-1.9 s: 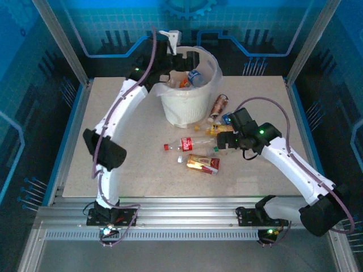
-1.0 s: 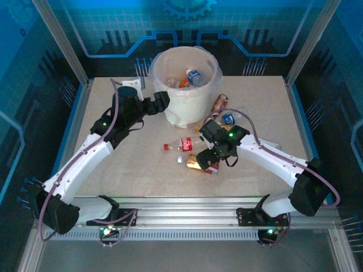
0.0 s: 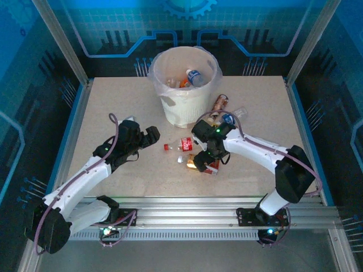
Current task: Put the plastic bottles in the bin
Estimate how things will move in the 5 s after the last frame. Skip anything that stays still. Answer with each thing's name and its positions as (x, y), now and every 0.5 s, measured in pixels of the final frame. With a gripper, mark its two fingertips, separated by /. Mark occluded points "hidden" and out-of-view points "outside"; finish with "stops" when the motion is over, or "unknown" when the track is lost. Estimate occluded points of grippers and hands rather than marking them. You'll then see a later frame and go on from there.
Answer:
gold and red label tea bottle: (200, 164) (200, 164) (197, 164) (192, 168) (192, 168) (189, 160) (189, 103) (191, 58) (190, 54) (187, 65) (184, 80)
robot's left gripper: (138, 140)/(155, 132) (140, 141)/(157, 133) (140, 142)/(157, 134) (140, 142)/(157, 133) (139, 142)/(156, 133) (136, 141)/(153, 131) (138, 138)/(155, 129) (145, 134)/(162, 127) (149, 133)/(165, 127) stops
robot's right gripper: (202, 166)/(219, 154) (199, 169)/(215, 157) (197, 173)/(211, 161) (194, 180)/(207, 167) (193, 180)/(204, 169) (192, 171)/(200, 162) (190, 119)/(201, 110) (187, 73)/(200, 66) (187, 71)/(198, 65) (188, 79)/(199, 72) (185, 81)/(202, 70)

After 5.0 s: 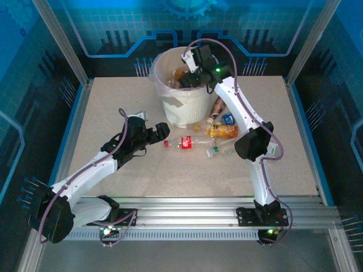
clear cola bottle with red cap: (191, 142) (191, 142) (191, 142) (191, 142) (191, 142) (191, 142) (189, 142) (182, 147) (180, 145) (182, 139) (178, 102)
robot's left gripper: (149, 134)/(166, 128) (150, 134)/(167, 128) (163, 135)/(180, 142) (183, 134)/(195, 148) (190, 134)/(198, 147) (190, 136)/(196, 148) (187, 137)/(192, 147) (177, 143)/(184, 156) (178, 147)/(183, 159) (176, 144)/(181, 153) (177, 106)/(187, 115)
robot's right gripper: (185, 81)/(202, 70) (185, 77)/(203, 65) (205, 77)/(229, 70) (247, 114)/(269, 119) (251, 124)/(273, 131) (250, 125)/(271, 133) stops

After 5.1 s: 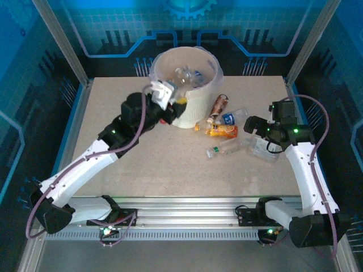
clear cola bottle with red cap: (176, 93) (171, 50) (174, 46) (178, 62) (177, 75) (175, 78) stops
robot's left gripper: (173, 91)/(185, 99) (169, 40)/(181, 44) (171, 45)/(182, 48) (173, 62)/(185, 66) (170, 58)/(189, 66) (163, 49)/(184, 55) (160, 53)/(181, 58) (159, 60)/(181, 66) (154, 62)/(176, 68) (143, 61)/(168, 65) (134, 83)/(158, 83)
robot's right gripper: (249, 126)/(270, 134) (250, 126)/(271, 134) (249, 126)/(270, 134) (249, 127)/(269, 135) (248, 127)/(269, 134) (253, 129)/(274, 138) (262, 134)/(281, 146) (265, 136)/(283, 150) (264, 131)/(282, 143) (257, 131)/(275, 142) (234, 142)/(252, 154)

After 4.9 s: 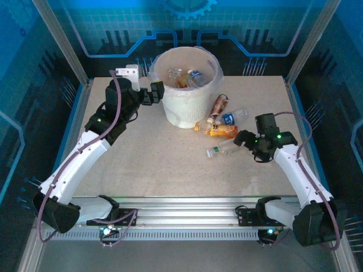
clear bottle with green neck band: (228, 147) (228, 147) (228, 147) (227, 146) (227, 144) (230, 142) (220, 78) (196, 54) (193, 64) (190, 75) (188, 82)
robot's left gripper: (135, 82)/(159, 82) (133, 86)/(156, 85) (133, 87)/(156, 86) (133, 87)/(156, 86) (132, 87)/(155, 86) (131, 88)/(154, 85) (133, 90)/(155, 87) (135, 92)/(157, 89) stops
robot's right gripper: (239, 142)/(257, 153) (224, 143)/(241, 154) (221, 139)/(237, 150) (220, 143)/(234, 151) (221, 146)/(231, 152) (225, 140)/(237, 145) (214, 75)/(227, 77) (189, 51)/(202, 49) (181, 67)/(195, 63) (177, 66)/(196, 60) (204, 71)/(226, 69)

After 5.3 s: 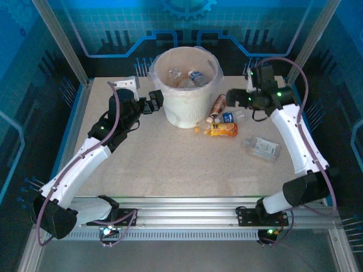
square clear bottle with white label: (262, 148) (262, 148) (262, 148) (260, 149) (252, 153) (245, 154) (245, 154) (245, 154) (246, 153) (247, 113) (228, 95)
robot's left gripper: (136, 95)/(158, 92) (155, 108)/(175, 110) (175, 126)/(194, 135) (174, 125)/(193, 134) (176, 128)/(194, 138) (176, 128)/(195, 137) (175, 127)/(194, 136) (174, 127)/(193, 135) (166, 124)/(187, 130) (160, 122)/(181, 125) (149, 123)/(170, 122)
robot's right gripper: (230, 99)/(253, 101) (259, 124)/(278, 134) (260, 122)/(276, 133) (258, 134)/(273, 145) (251, 143)/(265, 155) (239, 149)/(256, 159) (237, 150)/(257, 156) (235, 152)/(254, 157) (238, 152)/(253, 157) (238, 115)/(256, 117) (212, 67)/(231, 62)

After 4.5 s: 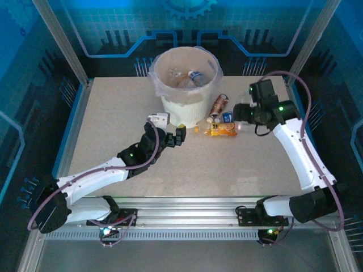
square clear bottle with white label: (247, 113) (228, 95) (210, 78) (193, 64) (188, 64) stops
robot's left gripper: (159, 122)/(181, 125) (149, 123)/(170, 122) (147, 126)/(167, 124) (146, 128)/(167, 125) (146, 128)/(167, 125) (146, 128)/(166, 126) (146, 128)/(166, 126) (146, 128)/(167, 126) (147, 129)/(168, 127) stops
robot's right gripper: (238, 114)/(256, 116) (211, 66)/(230, 62) (191, 61)/(207, 54) (190, 65)/(206, 55) (181, 70)/(200, 57) (178, 70)/(197, 59) (203, 59)/(226, 56) (231, 98)/(253, 102) (233, 121)/(251, 125) (225, 123)/(241, 123) (217, 122)/(234, 120)

